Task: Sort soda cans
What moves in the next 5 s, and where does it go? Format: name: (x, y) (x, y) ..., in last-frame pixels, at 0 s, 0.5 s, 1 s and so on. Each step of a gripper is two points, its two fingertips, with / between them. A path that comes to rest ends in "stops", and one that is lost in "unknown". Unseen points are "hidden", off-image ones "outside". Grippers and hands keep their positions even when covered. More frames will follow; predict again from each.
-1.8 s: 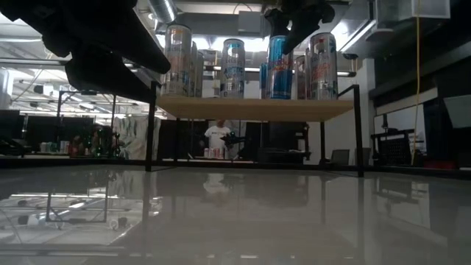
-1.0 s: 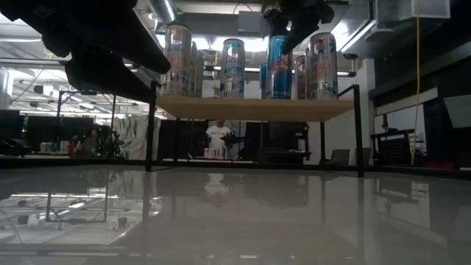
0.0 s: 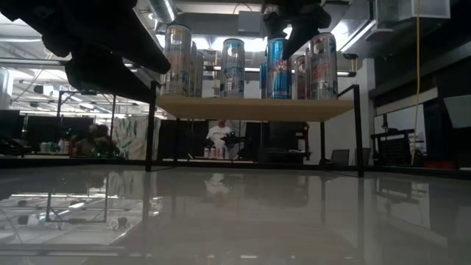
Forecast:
robot's left gripper: (156, 99)/(168, 71) (156, 99)/(168, 71) (159, 91)/(172, 56) (147, 43)/outside outside outside outside outside outside outside outside
robot's right gripper: (284, 58)/(268, 56) (283, 57)/(267, 55) (280, 44)/(262, 41) outside outside (391, 3)/(328, 29) (397, 24)/(333, 45) (396, 24)/(332, 45) (391, 21)/(328, 42) (391, 21)/(328, 42) (400, 22)/(337, 45)

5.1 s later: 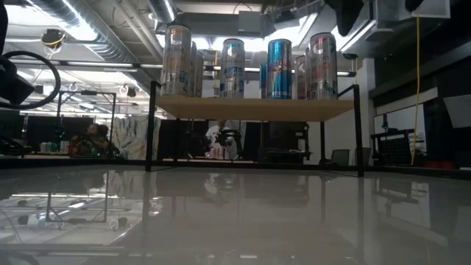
silver can with blue lettering: hidden (18, 145) (110, 97) (218, 57) (237, 56) (232, 59) (233, 61) (235, 61) stops
robot's left gripper: outside outside (140, 95)/(166, 76) (231, 46)/(253, 31) (230, 51)/(250, 45) (223, 54)/(243, 50) (228, 59)/(248, 57) (228, 62)/(250, 60) stops
robot's right gripper: (405, 14)/(341, 39) outside/(377, 20) outside/(388, 27) outside/(376, 30) outside/(372, 22) outside/(372, 22) outside/(372, 23) stops

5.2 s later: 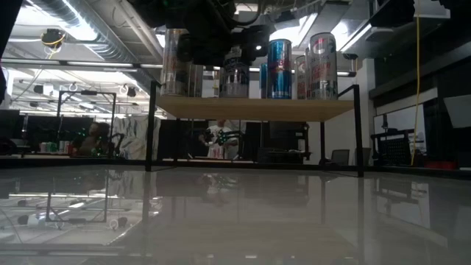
robot's left gripper: (225, 63)/(251, 62) (224, 59)/(254, 57) (225, 41)/(255, 37) outside outside outside outside outside outside outside (122, 26)/(122, 26)
robot's right gripper: outside/(373, 23) outside/(374, 22) outside/(374, 22) outside/(374, 23) outside/(373, 22) outside/(368, 4) outside outside outside outside outside

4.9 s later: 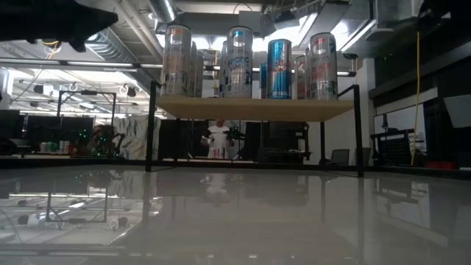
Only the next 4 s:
robot's left gripper: (120, 18)/(120, 18) (128, 53)/(128, 53) (128, 66)/(128, 66) stops
robot's right gripper: outside (410, 2)/(408, 3) (401, 25)/(400, 26) (378, 66)/(377, 67) (372, 72)/(371, 73) stops

